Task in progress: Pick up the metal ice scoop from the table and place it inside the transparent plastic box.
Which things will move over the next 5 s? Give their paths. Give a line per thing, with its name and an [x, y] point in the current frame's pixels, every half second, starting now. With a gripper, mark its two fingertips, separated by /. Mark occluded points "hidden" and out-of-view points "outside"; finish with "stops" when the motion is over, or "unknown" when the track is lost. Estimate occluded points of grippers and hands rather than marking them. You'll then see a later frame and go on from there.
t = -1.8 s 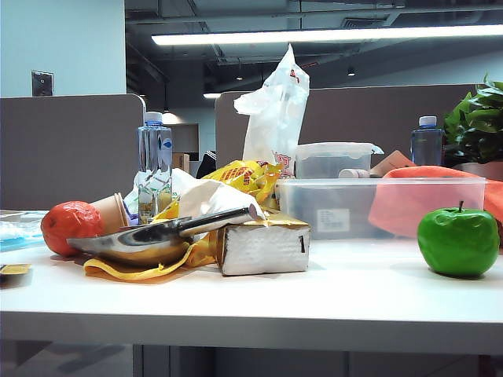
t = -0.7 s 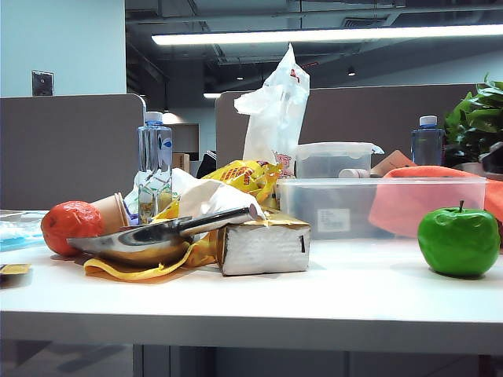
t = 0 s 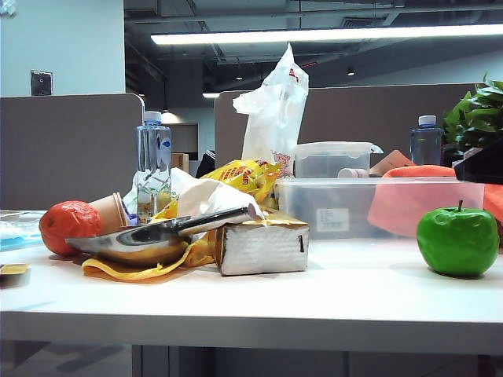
metal ice scoop: [152, 238] [152, 238] [152, 238] [152, 238] [133, 231] [124, 212] [135, 201] [199, 150] [278, 125] [339, 142] [350, 151]
red-orange fruit: [72, 229] [72, 229] [72, 229] [72, 229] [68, 230] [44, 229] [49, 229] stops
yellow cloth: [155, 254] [155, 254] [155, 254] [155, 254] [146, 259] [140, 256] stops
robot's left gripper: outside [177, 115]/[193, 145] [226, 200]/[226, 242] [236, 211]/[237, 242] [238, 208]/[239, 217] [223, 187]/[224, 196] [229, 167]/[231, 176] [272, 71]/[277, 78] [364, 62]/[370, 68] [415, 95]/[421, 101] [435, 114]/[442, 120]
robot's right gripper: [450, 174]/[450, 174] [450, 173]/[450, 173] [451, 173]/[451, 173] [451, 173]/[451, 173] [451, 173]/[451, 173] [451, 173]/[451, 173] [451, 173]/[451, 173] [451, 173]/[451, 173] [472, 172]/[472, 172] outside outside

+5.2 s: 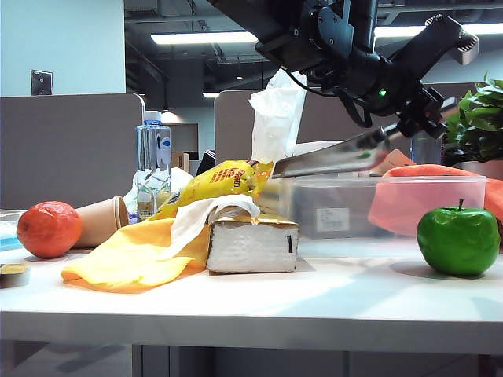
metal ice scoop: [353, 150] [364, 201] [369, 222] stops
robot's left gripper: [432, 109]/[445, 121] [416, 111]/[434, 128] [399, 72]/[402, 73] outside outside outside outside outside outside outside outside

